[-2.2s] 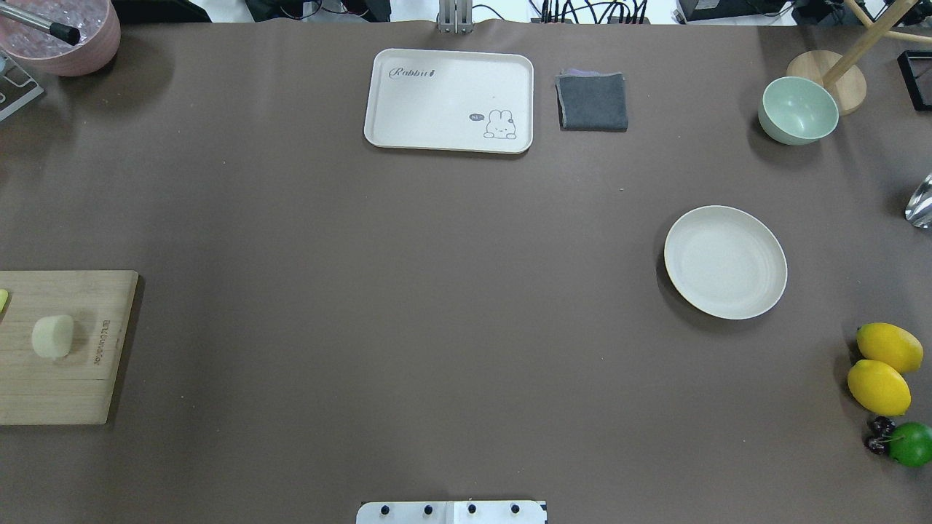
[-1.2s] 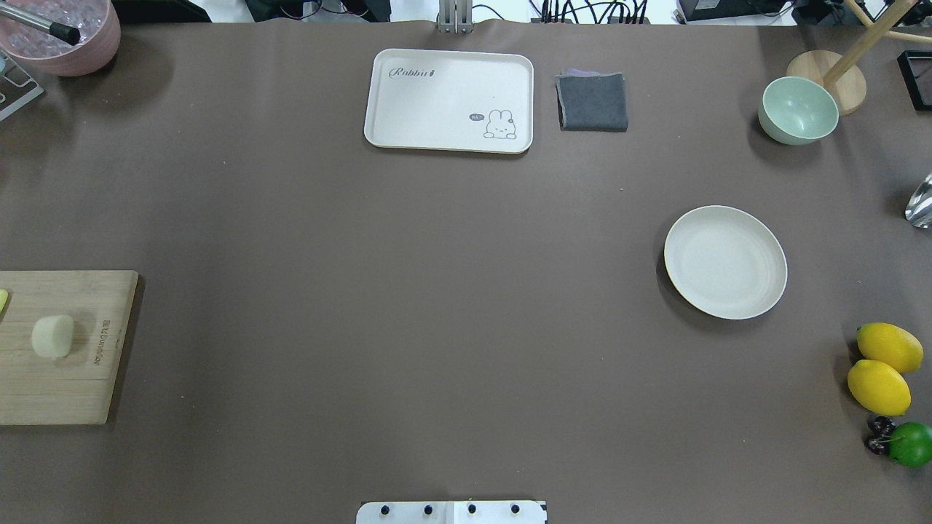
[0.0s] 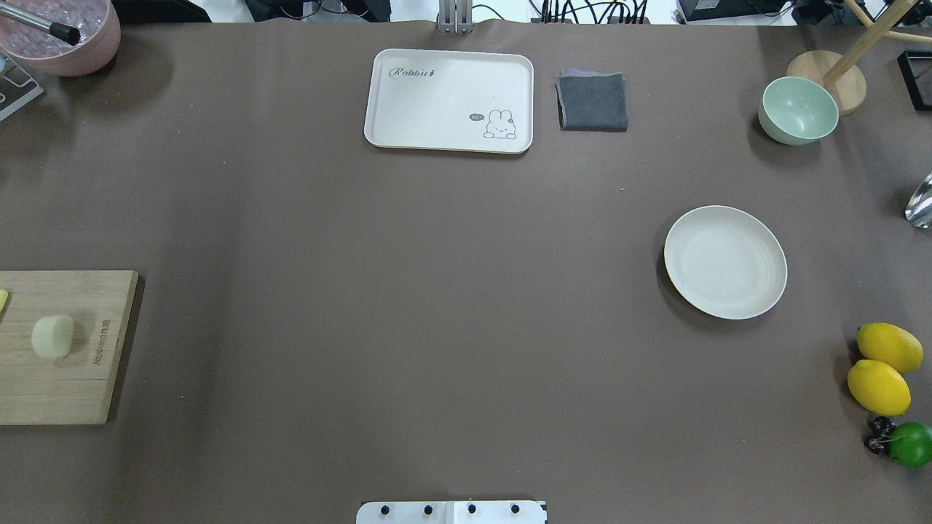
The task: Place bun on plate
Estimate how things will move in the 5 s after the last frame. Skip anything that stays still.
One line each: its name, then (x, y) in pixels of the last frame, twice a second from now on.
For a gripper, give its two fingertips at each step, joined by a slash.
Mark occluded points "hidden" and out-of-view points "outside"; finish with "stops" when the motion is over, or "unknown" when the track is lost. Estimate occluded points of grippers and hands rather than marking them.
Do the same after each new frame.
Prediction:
round white plate: (725, 262) (725, 262) (725, 262) (725, 262) (725, 262) (725, 262) (725, 262) (725, 262) (724, 263) (714, 262) (641, 243)
robot's right gripper: outside outside outside outside outside (852, 229)/(901, 230) (790, 238)/(833, 239) (762, 256)/(801, 258) (768, 263)/(779, 264) (768, 260)/(770, 260) (695, 241)/(697, 241)

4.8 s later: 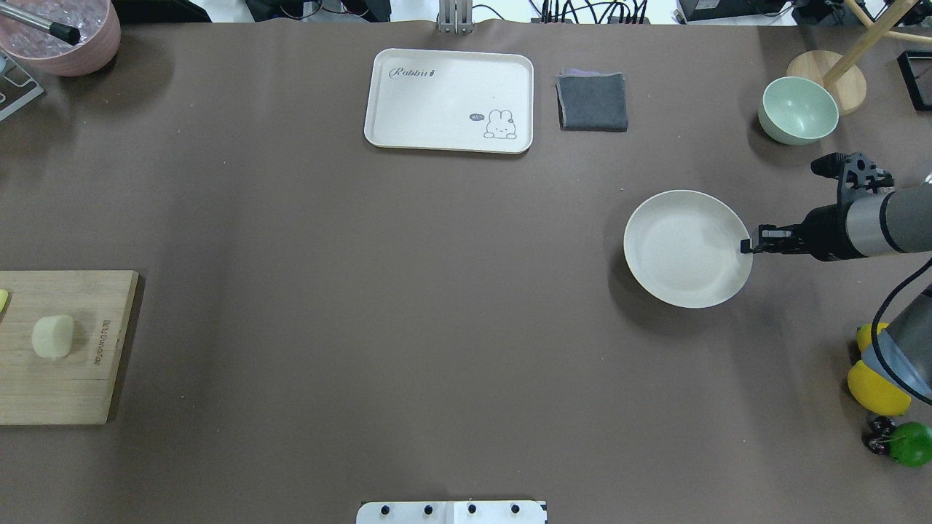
round white plate: (687, 249) (558, 232) (480, 258) (425, 298) (421, 308) stops
robot's left gripper: outside outside outside outside outside outside outside/(7, 236) (26, 277)/(77, 283) (26, 312)/(77, 320) (39, 322)/(81, 329) (68, 321)/(75, 322)
robot's right gripper: (736, 247)/(738, 247) (614, 241)/(616, 241) (517, 276)/(519, 277) (477, 314)/(482, 315) (475, 291)/(507, 302) (535, 209)/(594, 229) (693, 158)/(756, 174) (879, 166)/outside outside outside outside

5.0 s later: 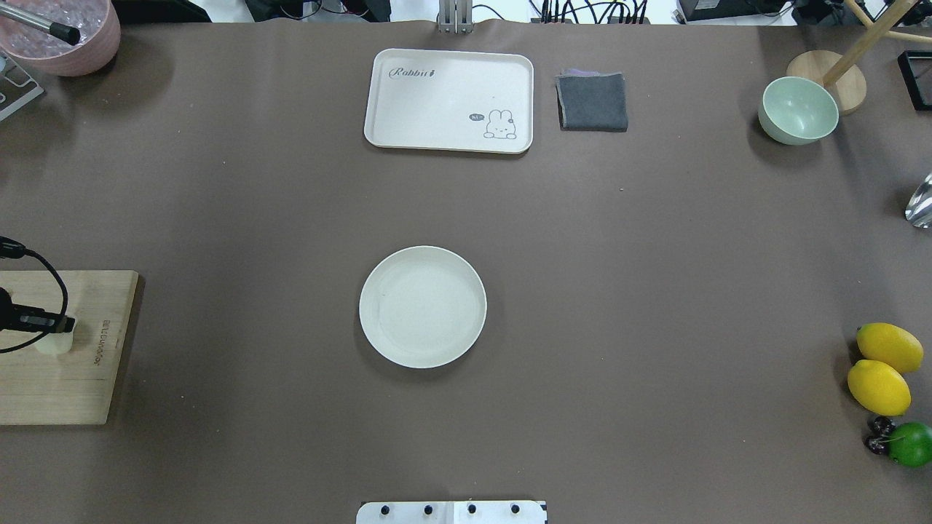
pale steamed bun: (54, 335) (126, 306) (254, 279) (386, 289) (440, 293) (453, 293) stops
robot's left gripper: (66, 321)/(75, 323) (123, 300)/(128, 300) (271, 265)/(275, 264) (414, 281)/(418, 280) (430, 288)/(435, 287) (411, 294)/(461, 286) (390, 284)/(443, 275) (323, 246)/(385, 238) (139, 187)/(216, 192) outside outside

